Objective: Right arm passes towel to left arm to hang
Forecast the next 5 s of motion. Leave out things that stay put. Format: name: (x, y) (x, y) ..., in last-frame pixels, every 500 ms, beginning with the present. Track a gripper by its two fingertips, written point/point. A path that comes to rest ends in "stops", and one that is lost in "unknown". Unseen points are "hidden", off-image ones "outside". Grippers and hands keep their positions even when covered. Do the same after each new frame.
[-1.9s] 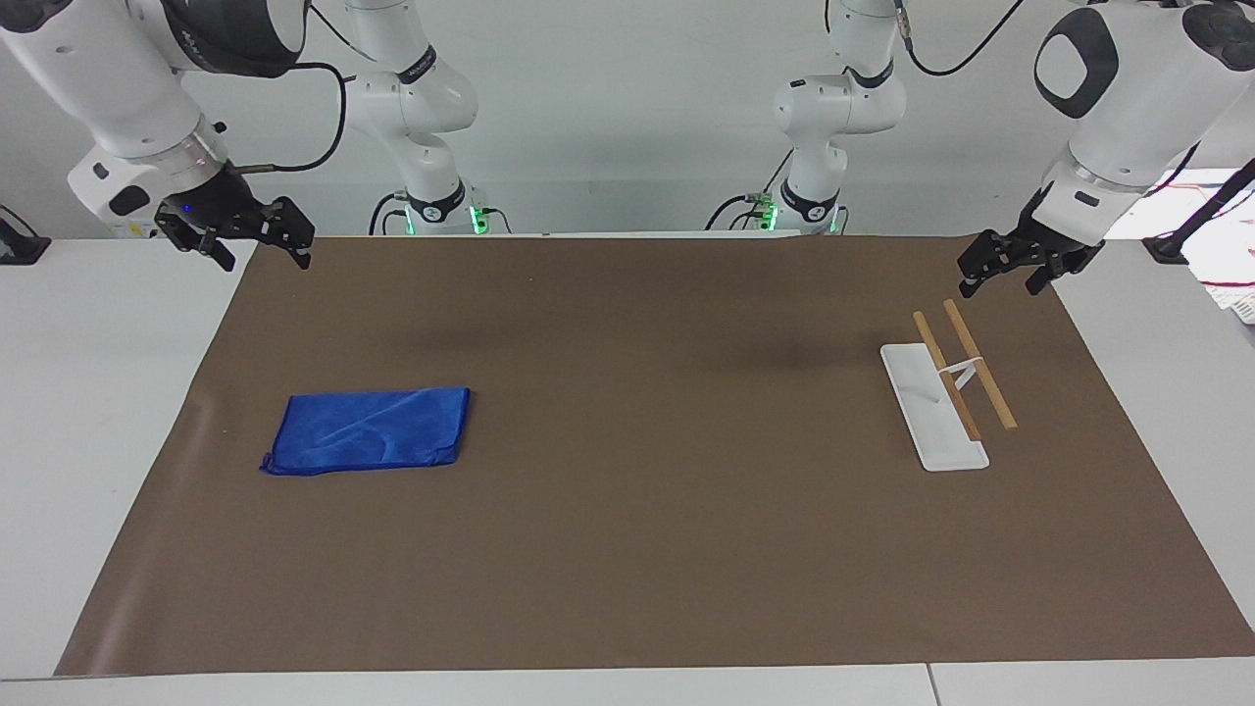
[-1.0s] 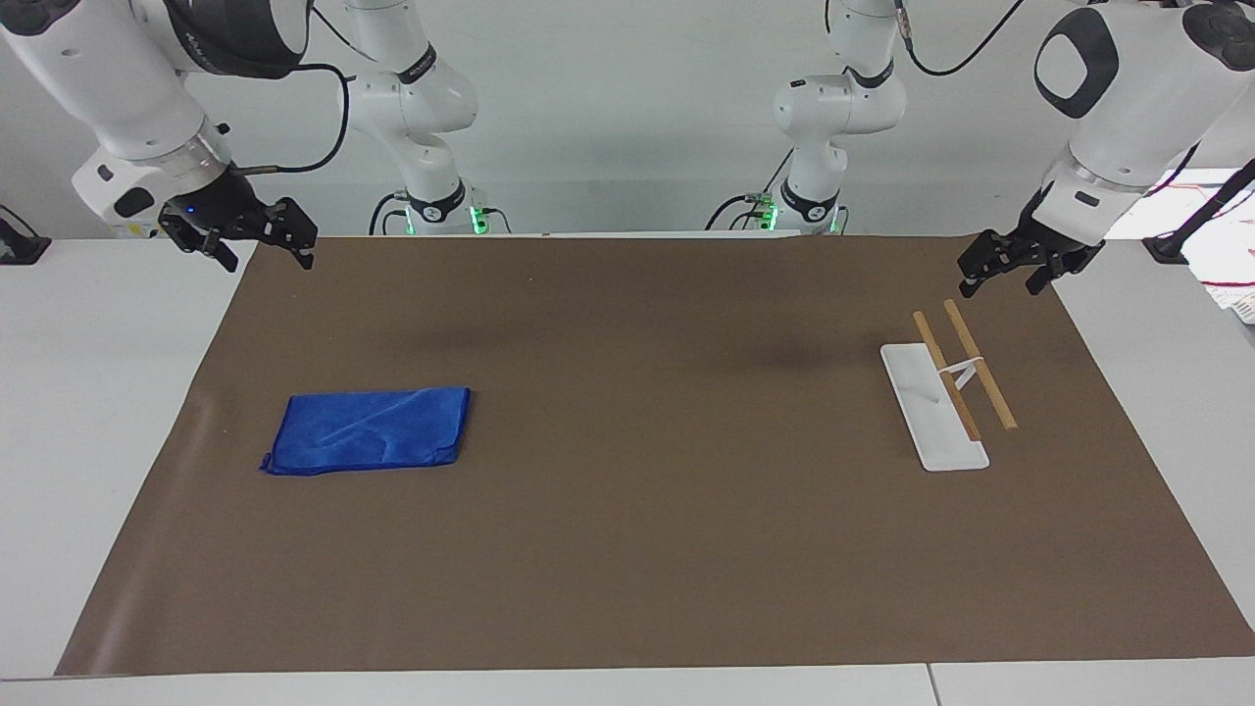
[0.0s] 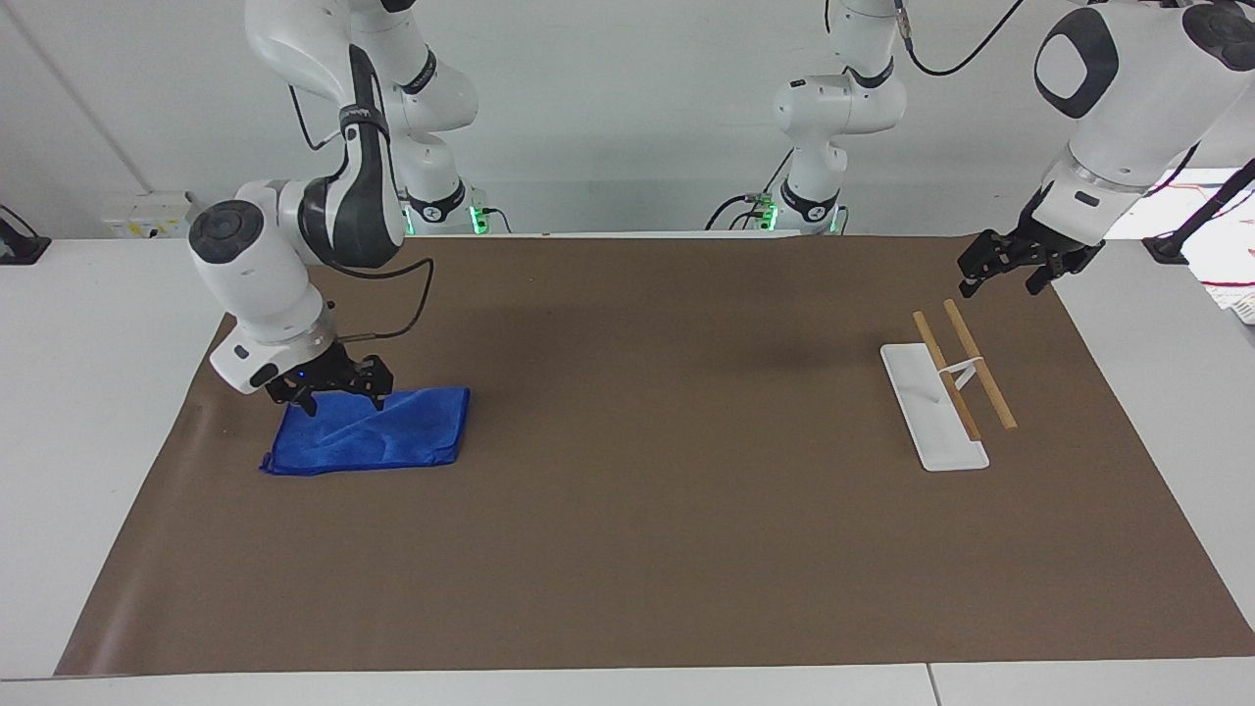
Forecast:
blue towel: (369, 431) (369, 431) (369, 431) (372, 431) (386, 430) (447, 410) (564, 368) (692, 338) (766, 312) stops
robot's left gripper: (969, 292)/(1030, 289) (969, 292)/(1030, 289) (969, 292)/(1030, 289) (969, 292)/(1030, 289) (969, 292)/(1030, 289) (969, 292)/(1030, 289) (969, 292)/(1030, 289) (962, 291)/(1023, 289) (876, 308)/(925, 298) (818, 359)/(847, 335) (784, 355)/(799, 343)
robot's right gripper: (315, 413)/(378, 408) (332, 430)/(388, 427) (341, 430)/(393, 427) (354, 430)/(384, 428) (368, 426)/(371, 426) (424, 393)/(427, 393) (551, 350)/(553, 350) (683, 317)/(684, 318) (761, 286)/(763, 287) stops

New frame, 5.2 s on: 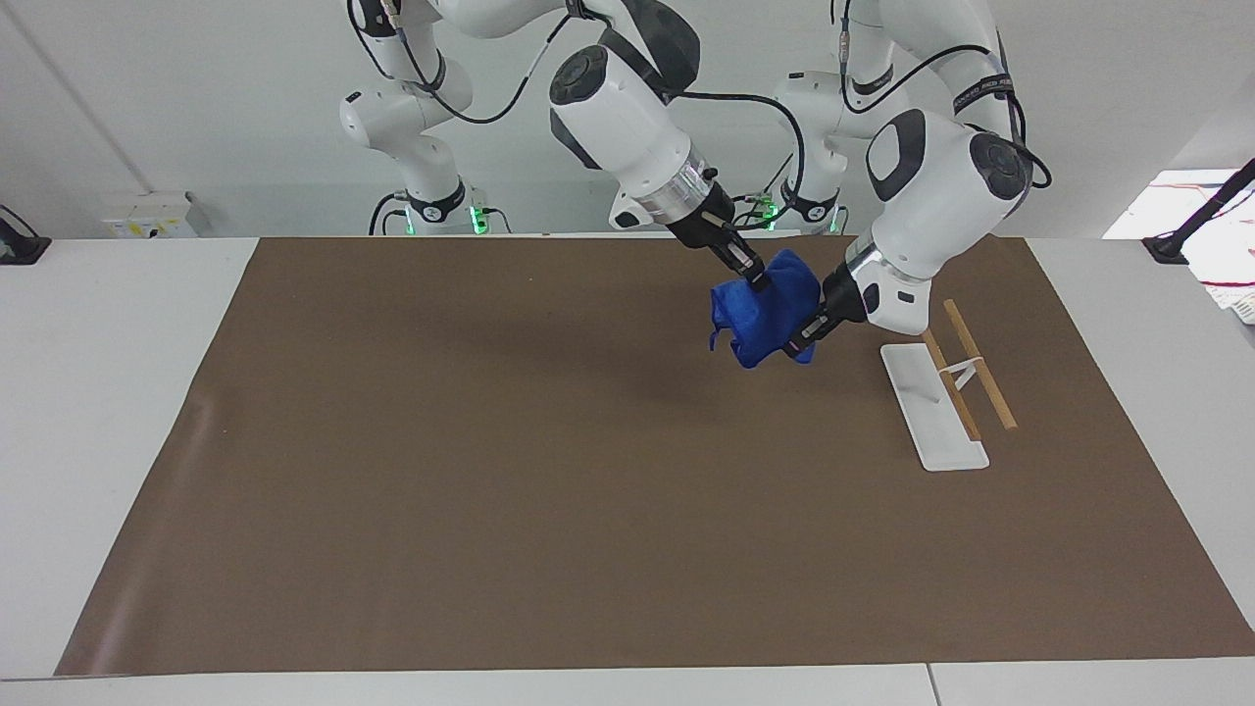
blue towel: (769, 310) (775, 315) (837, 398) (893, 389) (932, 382) (968, 380) (980, 380) (961, 391) stops
robot's left gripper: (790, 352)/(794, 348) (809, 351)/(810, 351) (852, 373)/(852, 373) (922, 374)/(922, 373) (977, 371)/(977, 371) (1048, 361)/(1048, 360) (1065, 349)/(1065, 348) (1067, 356)/(1058, 337) (1057, 349)/(1072, 321) (986, 337)/(1032, 320) (973, 320)/(1028, 309)
robot's right gripper: (760, 288)/(761, 289) (758, 289)/(760, 292) (646, 320)/(683, 342) (441, 356)/(503, 364) (302, 293)/(368, 302) (249, 255)/(315, 261) (239, 257)/(306, 263) (243, 256)/(310, 261) (240, 255)/(307, 259) (229, 262)/(298, 267) (228, 262)/(297, 268)

